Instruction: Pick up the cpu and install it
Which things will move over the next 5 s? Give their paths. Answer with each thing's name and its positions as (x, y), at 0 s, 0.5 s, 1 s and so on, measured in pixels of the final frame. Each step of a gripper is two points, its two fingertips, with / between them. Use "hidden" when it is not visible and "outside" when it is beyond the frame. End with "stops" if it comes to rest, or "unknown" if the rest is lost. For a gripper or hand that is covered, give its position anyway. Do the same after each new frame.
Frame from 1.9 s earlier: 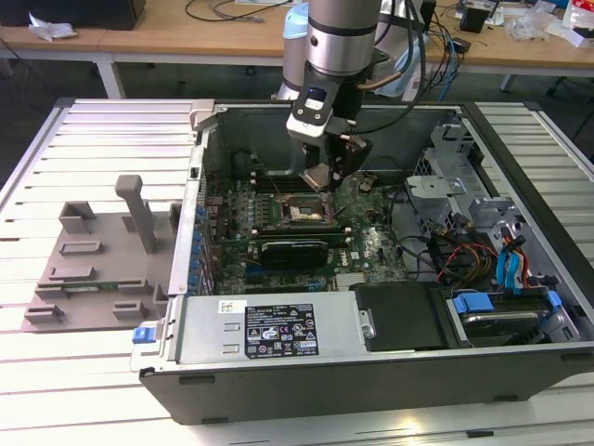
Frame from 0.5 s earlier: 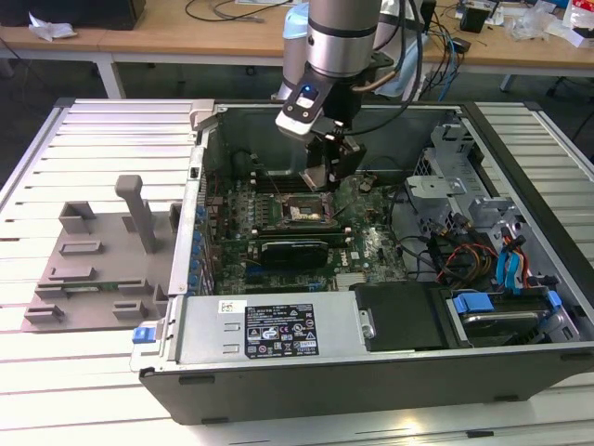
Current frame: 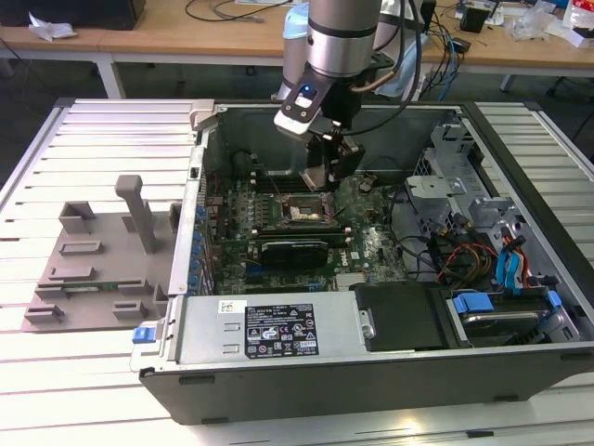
square silver CPU: (316, 177) (316, 177) (315, 178) (315, 178) (315, 178) (315, 179) (315, 180) (314, 181) (313, 183) (313, 185) (312, 189)
gripper: (328, 200)/(314, 181) (327, 200)/(315, 181) (326, 201)/(315, 181) (324, 201)/(316, 181) (323, 202)/(317, 181) (323, 202)/(317, 181) (323, 204)/(317, 183) (323, 205)/(316, 184) (322, 206)/(316, 186) (321, 208)/(315, 188) (318, 215)/(313, 194)

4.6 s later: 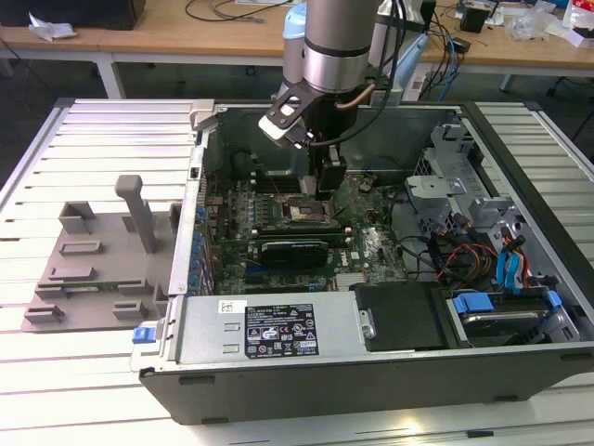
square silver CPU: (313, 186) (311, 190) (310, 194) (309, 197) (305, 203) stops
gripper: (319, 210)/(314, 189) (318, 215)/(313, 195) (317, 217)/(313, 197) (316, 220)/(311, 199) (311, 223)/(307, 203) (309, 226)/(306, 206) stops

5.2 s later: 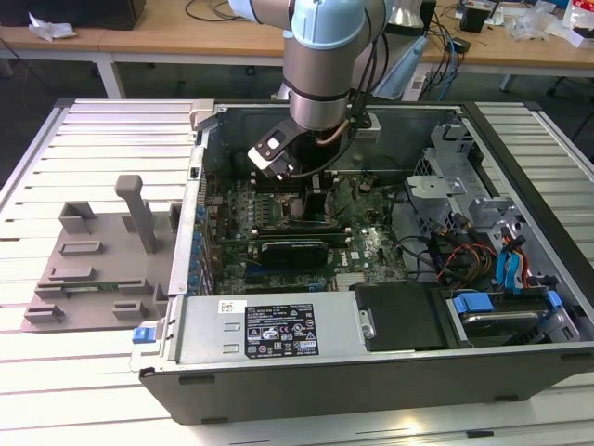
gripper: (309, 228)/(305, 205) (309, 229)/(305, 206) (309, 226)/(306, 203) (308, 221)/(306, 206) (307, 213)/(307, 213) (307, 214)/(307, 214) (307, 217)/(307, 217) (309, 217)/(309, 217) (310, 209)/(310, 208) (311, 200)/(311, 199) (312, 191)/(312, 191)

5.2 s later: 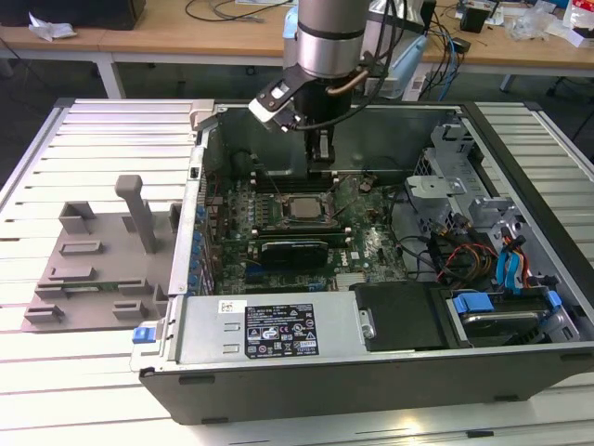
gripper: (312, 189)/(312, 189) (313, 180)/(313, 179) (313, 176)/(313, 176) (315, 176)/(314, 176) (329, 176)/(329, 176) (351, 176)/(351, 176) (363, 183)/(363, 183) (364, 191)/(364, 191) (362, 195)/(362, 195) (360, 195)/(360, 195) (349, 196)/(349, 196)

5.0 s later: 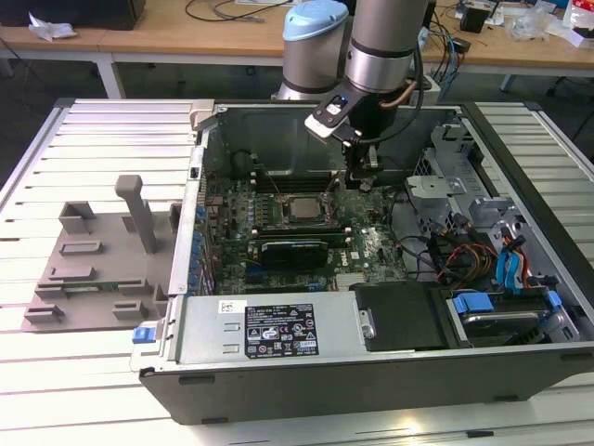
metal CPU socket retention frame: (329, 196) (327, 195) (319, 199) (305, 206) stops
gripper: (349, 196)/(349, 196) (343, 196)/(343, 196) (338, 196)/(337, 196) (333, 197)/(333, 197) (326, 199)/(325, 199) (319, 201)/(319, 201) (315, 203)/(315, 203) (312, 205)/(312, 204) (305, 208)/(305, 208) (296, 213)/(296, 213) (292, 216)/(292, 216)

